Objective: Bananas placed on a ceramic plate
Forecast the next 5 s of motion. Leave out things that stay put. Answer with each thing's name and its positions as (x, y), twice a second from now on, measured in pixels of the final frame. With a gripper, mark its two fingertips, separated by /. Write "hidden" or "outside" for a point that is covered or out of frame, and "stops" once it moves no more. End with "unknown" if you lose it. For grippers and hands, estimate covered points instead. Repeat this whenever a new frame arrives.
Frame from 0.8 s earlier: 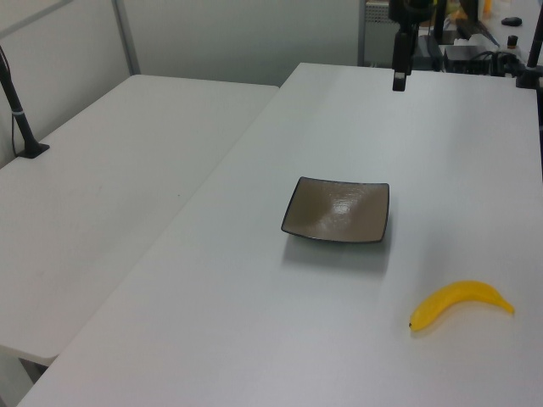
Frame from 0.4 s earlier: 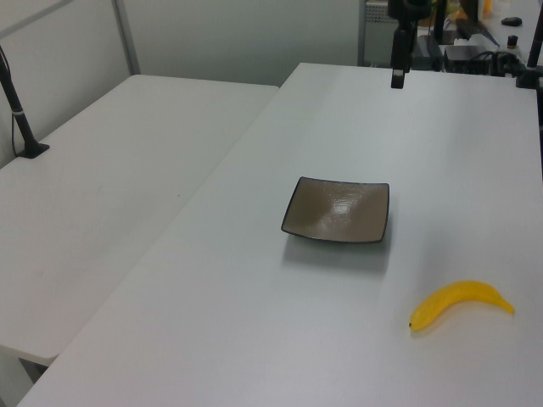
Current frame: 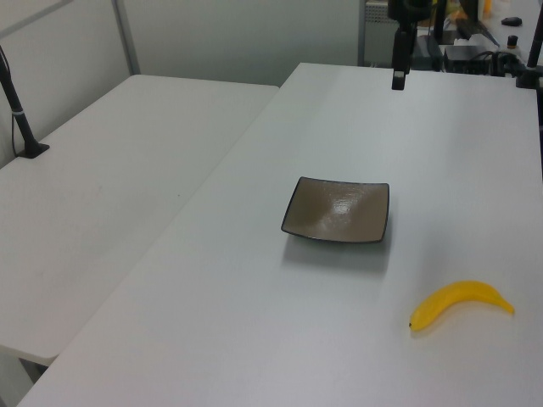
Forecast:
yellow banana: (458, 298) (458, 298) (458, 298) (458, 298) (458, 298) (458, 298) (458, 298) (459, 299) (456, 303) (459, 288) (451, 216)
gripper: (403, 75)/(397, 89) (397, 84)/(413, 98) (414, 103)/(439, 116) (452, 139)/(487, 153) (458, 202)/(492, 225) (449, 255)/(477, 283) (439, 280)/(463, 309) (441, 287)/(462, 312) (447, 297)/(455, 307) (448, 285)/(456, 295) (446, 215)/(454, 224)

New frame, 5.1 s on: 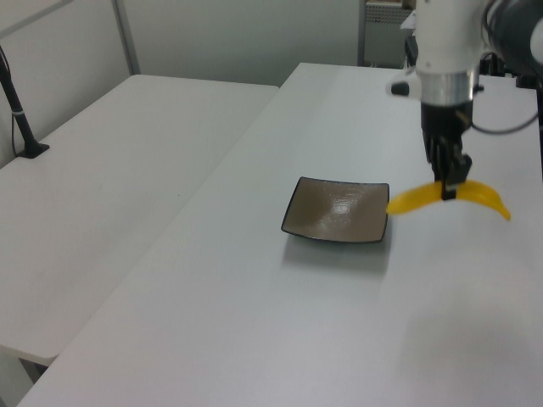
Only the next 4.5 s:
yellow banana: (448, 194) (419, 142) (372, 136) (342, 162) (326, 185) (323, 192) (332, 197) (330, 206) (324, 208) (324, 208)
gripper: (441, 191)/(448, 200) (417, 135)/(420, 142) (375, 136)/(374, 140) (345, 164)/(342, 167) (334, 191)/(330, 194) (331, 197)/(326, 199) (334, 194)/(324, 199) (338, 159)/(323, 164) (394, 94)/(379, 107) (416, 70)/(403, 82)

